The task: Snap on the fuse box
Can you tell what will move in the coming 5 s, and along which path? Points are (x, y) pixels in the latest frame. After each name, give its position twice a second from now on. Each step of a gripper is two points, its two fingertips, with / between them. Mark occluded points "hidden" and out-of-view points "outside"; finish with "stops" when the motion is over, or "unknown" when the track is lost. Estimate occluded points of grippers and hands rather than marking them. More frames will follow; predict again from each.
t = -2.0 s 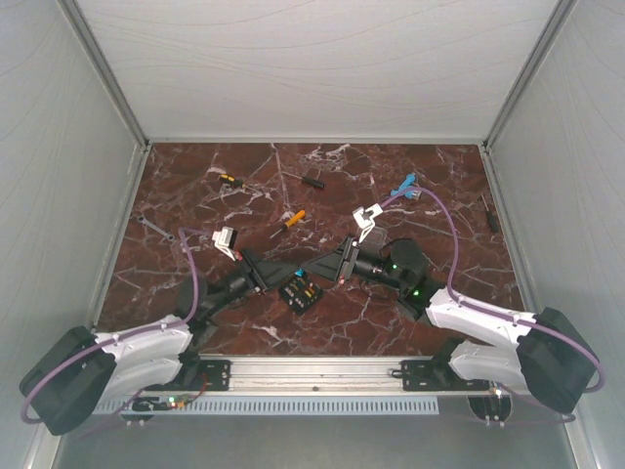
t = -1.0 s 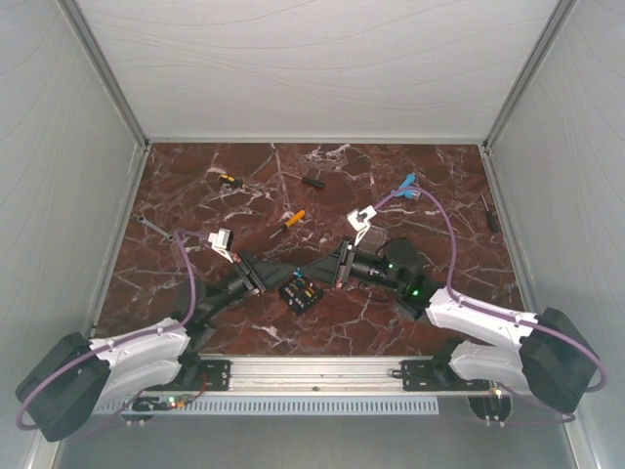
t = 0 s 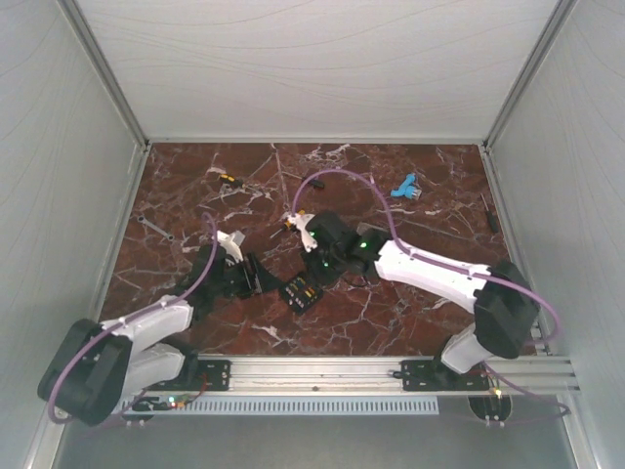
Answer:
right gripper: (309, 277)/(312, 278) (305, 286)/(309, 287) (303, 289)/(307, 290) (303, 289)/(307, 290) stops

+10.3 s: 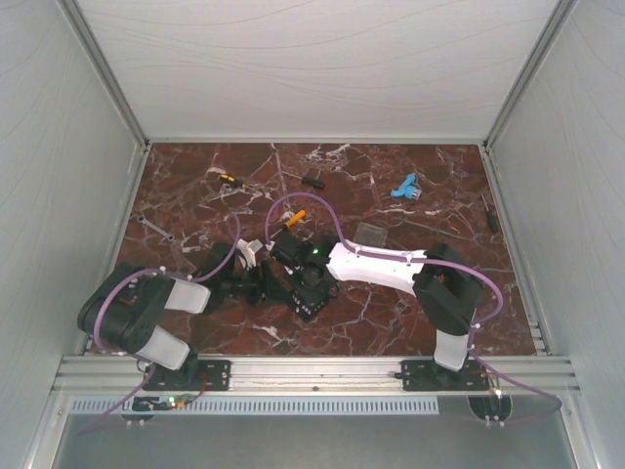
black fuse box: (309, 300) (309, 300) (309, 300) (309, 300) (309, 300) (309, 300) (309, 300) (308, 299) (306, 290) (298, 278) (298, 278)
left gripper: (294, 295)/(292, 300) (294, 295)/(292, 300) (294, 295)/(292, 300) (294, 295)/(292, 300) (294, 295)/(292, 300) (294, 295)/(292, 300) (294, 295)/(292, 300) (292, 291)/(290, 296) (294, 287)/(294, 296) (299, 283)/(299, 294) (285, 274)/(285, 284)
right gripper: (308, 296)/(311, 297) (308, 296)/(311, 297) (308, 297)/(311, 298) (308, 297)/(312, 298) (309, 297)/(312, 298) (307, 296)/(311, 297) (305, 295)/(309, 296) (326, 299)/(329, 303) (323, 287)/(328, 293) (317, 271)/(322, 276) (347, 242)/(351, 245)

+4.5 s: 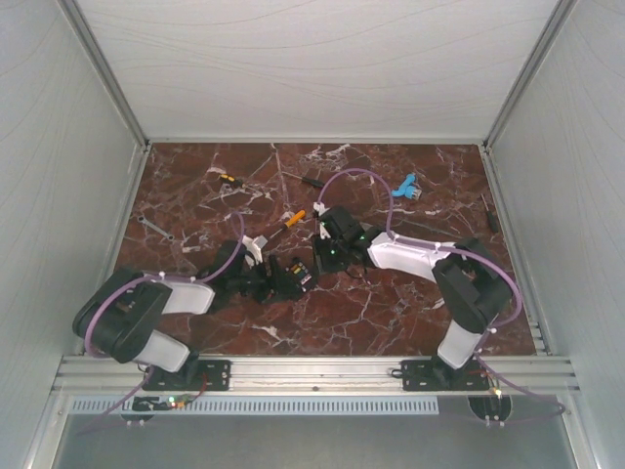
clear plastic cover: (370, 237) (370, 237) (370, 237) (361, 236) (356, 236) (353, 236) (351, 236) (345, 238) (333, 248) (321, 258) (307, 273)
left gripper: (299, 283)/(300, 294) (284, 274)/(284, 283) (280, 274)/(279, 283) (278, 275)/(277, 282) (277, 277)/(275, 284) (277, 278)/(275, 284) (278, 278)/(276, 284) (281, 275)/(279, 281) (289, 267)/(286, 274) (296, 259)/(293, 266) (288, 256)/(285, 259)
right gripper: (316, 271)/(321, 275) (348, 240)/(352, 243) (365, 236)/(368, 239) (370, 235)/(372, 239) (363, 234)/(365, 237) (359, 233)/(361, 237) (359, 233)/(361, 237) (354, 234)/(356, 237) (342, 241)/(344, 245) (331, 249)/(332, 253) (316, 264)/(318, 268)

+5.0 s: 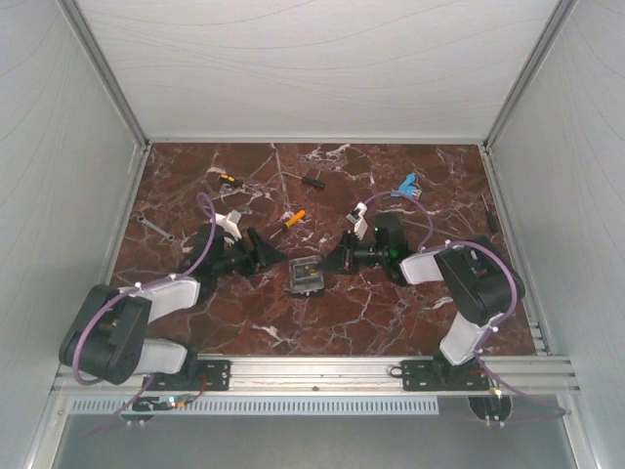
black fuse box: (307, 279) (307, 279) (308, 279) (309, 279) (309, 279) (309, 279) (309, 279) (320, 281) (328, 281) (323, 283) (321, 283)
clear plastic cover: (307, 274) (307, 275) (308, 276) (309, 277) (309, 276) (309, 276) (309, 276) (321, 278) (329, 279) (323, 280) (320, 280)
left gripper: (287, 256)/(284, 259) (293, 266)/(291, 269) (299, 272)/(296, 276) (301, 274)/(299, 278) (304, 270)/(301, 274) (306, 269)/(303, 273) (303, 269)/(300, 273) (316, 283)/(317, 291) (326, 282)/(324, 289) (304, 272)/(301, 277) (301, 267)/(298, 271)
right gripper: (315, 265)/(317, 269) (316, 266)/(318, 270) (318, 267)/(320, 271) (320, 263)/(323, 267) (317, 264)/(320, 268) (315, 265)/(318, 269) (319, 266)/(321, 270) (331, 267)/(335, 271) (340, 276)/(344, 281) (325, 265)/(330, 270) (323, 265)/(328, 270)

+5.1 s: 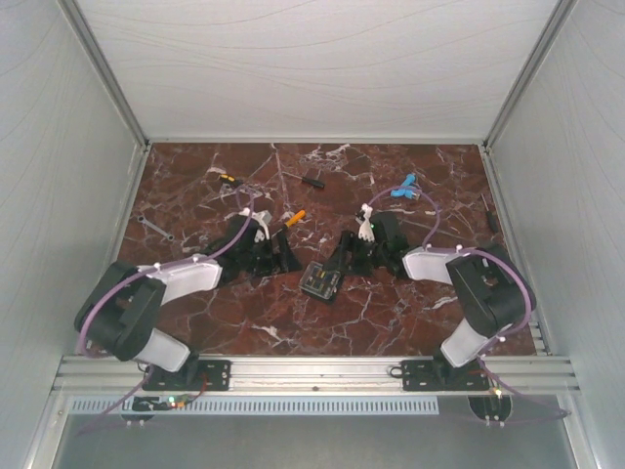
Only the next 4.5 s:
left gripper: (302, 266)/(299, 270) (322, 275)/(318, 280) (322, 279)/(318, 284) (303, 277)/(300, 280) (302, 281)/(299, 285) (305, 283)/(302, 286) (307, 284)/(304, 288) stops
right gripper: (324, 267)/(329, 272) (327, 272)/(333, 277) (321, 271)/(328, 277) (325, 268)/(329, 273) (320, 279)/(323, 284) (318, 281)/(321, 286) (317, 283)/(321, 287) (319, 285)/(323, 289) stops

